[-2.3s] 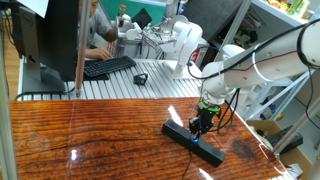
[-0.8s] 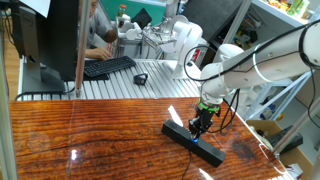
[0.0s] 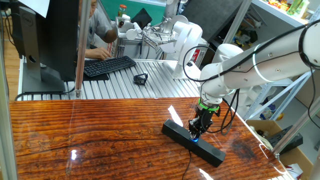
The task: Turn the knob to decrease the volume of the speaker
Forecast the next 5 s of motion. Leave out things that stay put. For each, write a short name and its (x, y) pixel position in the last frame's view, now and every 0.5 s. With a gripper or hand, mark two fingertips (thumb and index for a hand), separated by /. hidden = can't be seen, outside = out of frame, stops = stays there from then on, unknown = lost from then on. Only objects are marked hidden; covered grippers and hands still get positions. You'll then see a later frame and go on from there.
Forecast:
human hand on the right: (118, 31)/(122, 28) (118, 31)/(122, 28) (118, 31)/(121, 28) (117, 29)/(121, 25) (116, 27)/(121, 23) (115, 24)/(121, 19) (115, 22)/(121, 17) (115, 19)/(121, 15) (116, 17)/(122, 13) (116, 16)/(122, 12) (116, 15)/(123, 11)
gripper: (192, 138)/(196, 138) (192, 138)/(196, 137) (192, 138)/(196, 138) (190, 139)/(196, 137) (188, 138)/(198, 136) (188, 137)/(198, 135) (189, 135)/(199, 132) (192, 133)/(199, 131) (198, 135)/(204, 133) (203, 137)/(210, 135) (208, 139)/(214, 137)

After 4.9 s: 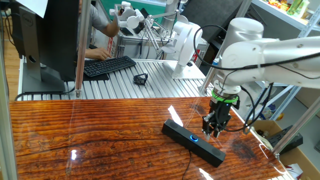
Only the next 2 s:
human hand on the left: (107, 55)/(112, 57) (107, 55)/(112, 57) (107, 54)/(111, 56) (106, 53)/(110, 55) (118, 48)/(121, 50)
gripper: (206, 139)/(213, 137) (214, 140)/(218, 139) (220, 139)/(221, 138) stops

